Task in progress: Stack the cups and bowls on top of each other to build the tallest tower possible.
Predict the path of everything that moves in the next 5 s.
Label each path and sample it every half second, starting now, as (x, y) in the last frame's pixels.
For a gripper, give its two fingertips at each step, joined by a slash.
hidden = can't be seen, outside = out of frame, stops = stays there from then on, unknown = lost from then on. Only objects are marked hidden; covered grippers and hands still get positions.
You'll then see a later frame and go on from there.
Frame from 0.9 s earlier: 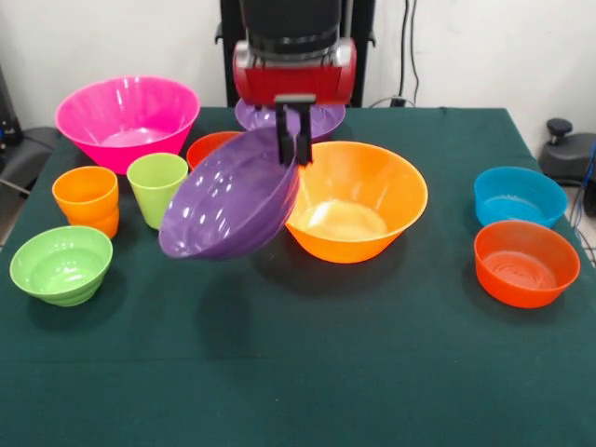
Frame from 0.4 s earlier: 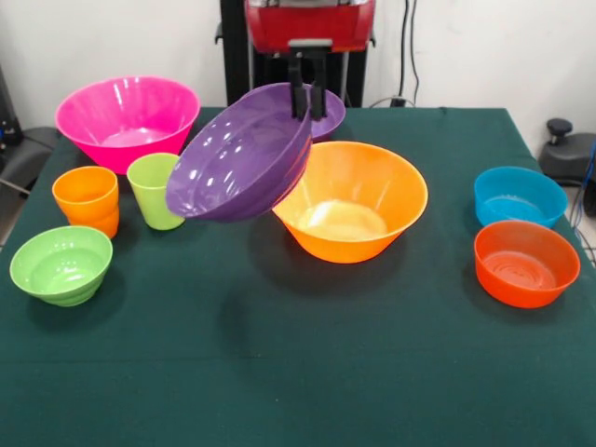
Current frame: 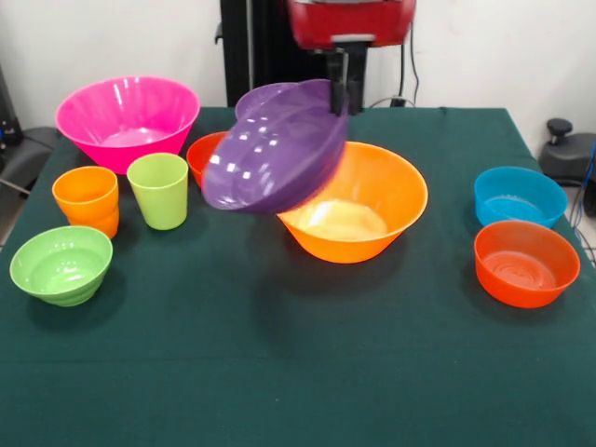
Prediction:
purple bowl: (276, 148) (345, 153) (350, 147) (331, 155) (335, 175) (339, 190) (342, 199) stops
gripper: (353, 116)/(353, 116) (422, 121)/(422, 121) (416, 116)/(416, 116) (391, 125)/(391, 125) (401, 127)/(369, 127) (398, 127)/(365, 126) (379, 134)/(344, 133) (315, 170)/(277, 167) (322, 193)/(284, 190) (307, 186)/(268, 184) (222, 184)/(184, 181)

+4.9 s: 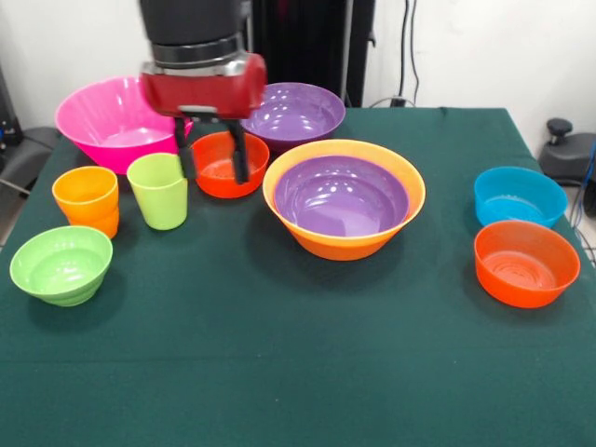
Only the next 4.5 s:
gripper: (241, 183)/(203, 180) (211, 198)/(172, 195) (228, 240)/(189, 238) (208, 253)/(172, 252) (162, 234)/(128, 234) (171, 229)/(135, 229) (182, 238)/(146, 239) (210, 244)/(175, 248) (196, 237)/(158, 241) (156, 227)/(110, 228)

